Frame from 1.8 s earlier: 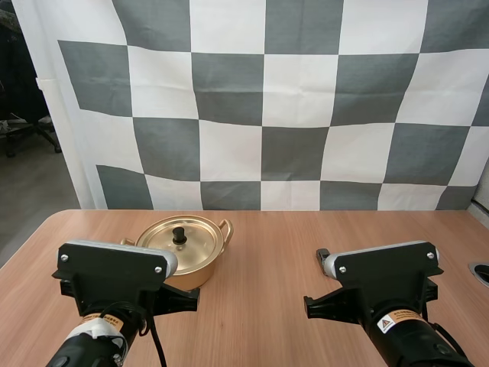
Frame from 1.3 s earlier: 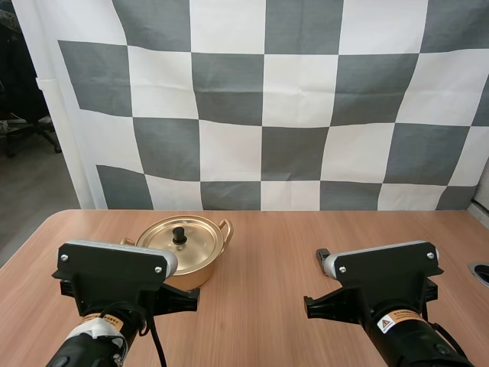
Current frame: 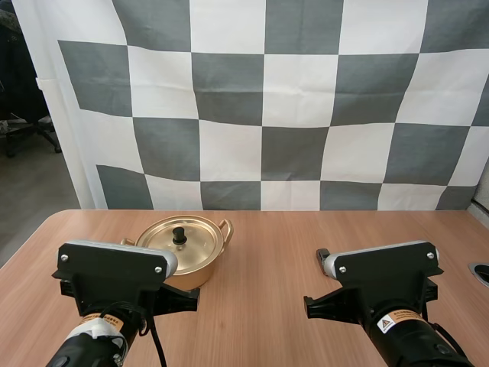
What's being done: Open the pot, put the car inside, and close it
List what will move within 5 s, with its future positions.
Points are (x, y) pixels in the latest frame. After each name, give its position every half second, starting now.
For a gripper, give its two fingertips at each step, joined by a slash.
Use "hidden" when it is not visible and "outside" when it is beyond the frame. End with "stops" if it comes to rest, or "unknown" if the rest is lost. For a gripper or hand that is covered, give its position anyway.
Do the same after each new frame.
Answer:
robot's left gripper: (156, 258)/(156, 258) (156, 258)/(156, 258) (156, 258)/(156, 258) (156, 258)/(156, 258) (145, 213)/(145, 213) (127, 175)/(127, 175) (149, 171)/(149, 171) (164, 180)/(168, 181) (161, 206)/(195, 217) (167, 220)/(199, 230) (168, 228)/(199, 237)
robot's right gripper: (348, 271)/(348, 271) (348, 271)/(348, 271) (348, 271)/(348, 271) (347, 271)/(347, 271) (352, 239)/(352, 239) (357, 216)/(357, 216) (347, 201)/(347, 201) (336, 192)/(340, 191) (310, 209)/(347, 204) stops

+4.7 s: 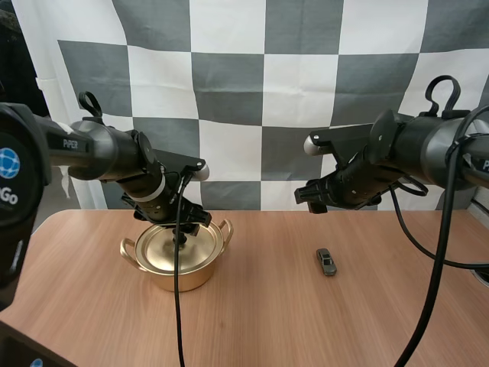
gold pot lid with black knob: (179, 244) (179, 244) (178, 238) (174, 212) (167, 149) (167, 142) (167, 141) (167, 141) (166, 136) (150, 88) (114, 5)
small dark gray toy car: (326, 261) (326, 261) (326, 261) (326, 261) (326, 261) (326, 261) (326, 261) (326, 261) (326, 258) (312, 233) (254, 198)
robot's left gripper: (168, 224)/(199, 234) (168, 230)/(200, 240) (178, 233)/(190, 236) (175, 197)/(188, 201) (166, 130)/(181, 136) (166, 126)/(182, 131) (167, 126)/(182, 131) (167, 126)/(182, 131) (167, 127)/(182, 132) (155, 70)/(173, 77) outside
robot's right gripper: (311, 206)/(348, 201) (311, 206)/(348, 201) (310, 208)/(347, 202) (309, 217)/(345, 212) (307, 249)/(340, 244) (307, 251)/(340, 246) (309, 250)/(342, 245) (309, 261)/(341, 257) (318, 261)/(333, 259) (311, 230)/(326, 226) (234, 188)/(248, 181)

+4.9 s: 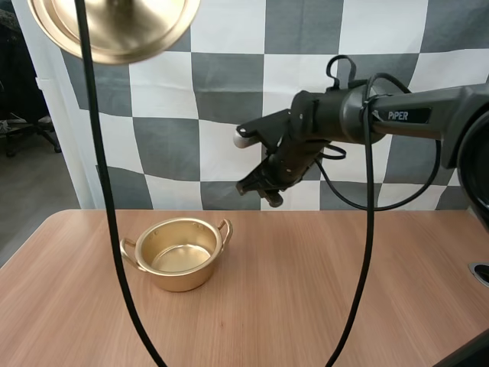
gold pot lid with black knob: (114, 5) hidden hidden hidden hidden hidden hidden (118, 19) (161, 117) (170, 199) (174, 224)
small dark gray toy car: (269, 194) (212, 207) (187, 230) (184, 251) (182, 258) (180, 261) stops
robot's left gripper: outside outside outside outside outside outside outside outside (161, 87)/(177, 93) (173, 192)/(186, 198) (176, 209)/(188, 214)
robot's right gripper: (259, 193)/(273, 187) (186, 201)/(200, 192) (181, 235)/(194, 226) (173, 256)/(185, 246) (174, 263)/(186, 253) (167, 268)/(191, 247) (169, 228)/(196, 207) (274, 141)/(278, 139) (328, 103)/(328, 103) (329, 109)/(329, 109) (329, 109)/(329, 109)

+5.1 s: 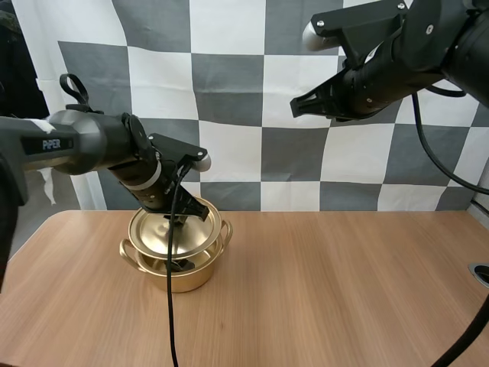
gold pot lid with black knob: (175, 227) (176, 234) (181, 233) (180, 237) (180, 240) (180, 242) stops
robot's left gripper: (177, 212)/(189, 218) (178, 220)/(190, 225) (182, 221)/(194, 225) (182, 225)/(194, 229) (182, 227)/(193, 232) (183, 232)/(194, 237) (183, 233)/(194, 237) (179, 231)/(199, 239) (174, 197)/(202, 208) (169, 101)/(171, 102) (100, 16)/(100, 16)
robot's right gripper: (329, 109)/(329, 109) (329, 109)/(329, 109) (329, 110)/(329, 110) (329, 110)/(329, 110) (329, 110)/(329, 110) (329, 110)/(329, 110) (329, 110)/(329, 110) (329, 110)/(329, 110) (330, 107)/(330, 107) (352, 63)/(352, 63) (384, 81)/(384, 81)

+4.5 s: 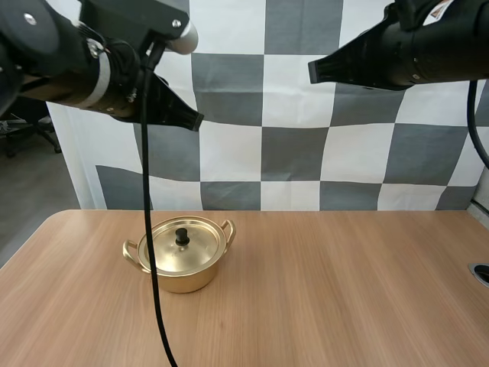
robot's left gripper: (169, 101)/(171, 102) (100, 16)/(100, 16) (97, 94)/(98, 94) (124, 178)/(124, 178) (138, 230)/(139, 230) (149, 256)/(149, 256) (150, 262)/(150, 262) (148, 258)/(148, 258) stops
robot's right gripper: (352, 63)/(352, 63) (384, 81)/(384, 81) (391, 118)/(391, 118) (361, 183)/(361, 183) (347, 232)/(347, 232) (343, 265)/(343, 265) (345, 272)/(345, 272) stops

